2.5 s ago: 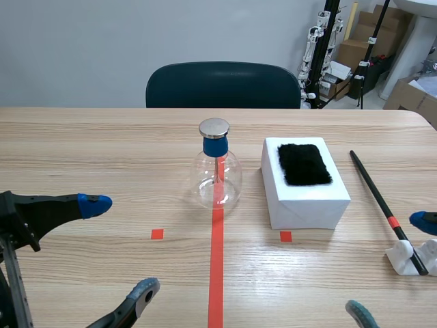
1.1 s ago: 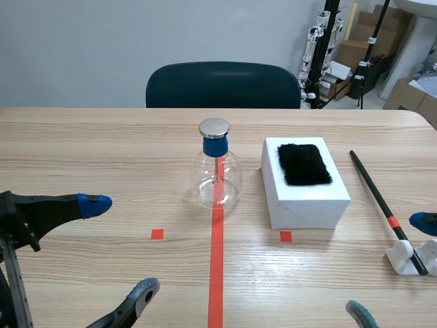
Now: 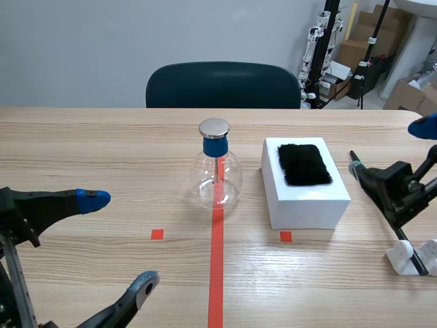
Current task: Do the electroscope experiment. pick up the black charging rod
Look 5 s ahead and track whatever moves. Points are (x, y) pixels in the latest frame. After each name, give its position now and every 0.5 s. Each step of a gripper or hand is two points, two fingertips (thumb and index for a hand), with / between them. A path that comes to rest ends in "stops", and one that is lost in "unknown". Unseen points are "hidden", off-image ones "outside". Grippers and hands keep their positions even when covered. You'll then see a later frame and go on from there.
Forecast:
human hand on the right: outside outside outside (52, 84)/(60, 87) (51, 80)/(58, 82) (49, 75)/(57, 77) (85, 66)/(88, 69) (214, 25)/(219, 27) (251, 15)/(253, 20) outside outside
human hand on the left: outside outside outside outside outside outside outside (100, 56)/(94, 61) (389, 82)/(381, 92) outside outside
robot's left gripper: (109, 206)/(151, 272) (75, 205)/(117, 250) (54, 206)/(89, 252) (47, 203)/(79, 245) (51, 203)/(84, 242) (55, 205)/(87, 247) stops
robot's right gripper: (354, 168)/(409, 131) (353, 173)/(407, 158) (364, 184)/(418, 181) (375, 198)/(430, 200) (369, 196)/(424, 194) (362, 211)/(415, 209) (362, 215)/(414, 213) (361, 218)/(413, 217) (366, 219)/(418, 218) (368, 221)/(414, 220) (376, 225)/(407, 225)

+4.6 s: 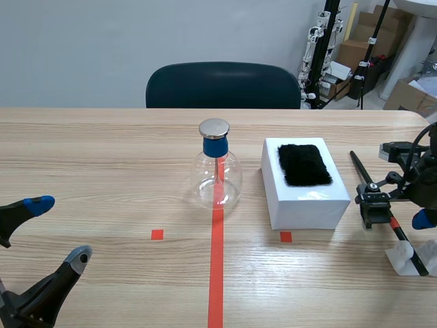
black charging rod with red band: (388, 213) (388, 213) (388, 213) (389, 213) (390, 214) (388, 214) (393, 202) (399, 195) (420, 170) (421, 123) (417, 71)
robot's right gripper: (367, 221)/(413, 220) (378, 228)/(405, 228) (380, 223)/(405, 223) (384, 221)/(402, 222) (389, 222)/(398, 222) (387, 222)/(395, 222) (392, 208)/(401, 208) (401, 209)/(410, 208) (426, 182)/(436, 181) outside outside

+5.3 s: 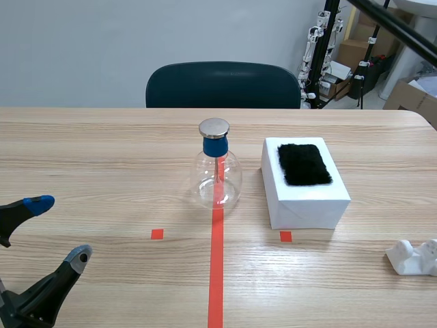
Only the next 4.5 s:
black charging rod with red band: (414, 40) (374, 110) (351, 167) (343, 197) (343, 196) (343, 196) (322, 230) (290, 277) (290, 271) (290, 265)
human hand on the right: outside outside outside (387, 61)/(386, 69) (351, 51)/(351, 58) (313, 37)/(317, 42) (284, 24)/(286, 29) (260, 25)/(263, 30) (221, 40)/(224, 45) (190, 52)/(193, 57)
human hand on the left: outside (430, 15)/(417, 30) (362, 21)/(353, 32) (266, 21)/(263, 32) (224, 12)/(222, 29) outside (201, 182)/(229, 211) (193, 246)/(229, 279) outside outside
robot's right gripper: outside (429, 153)/outside (404, 222)/(418, 207) (402, 236)/(416, 223) stops

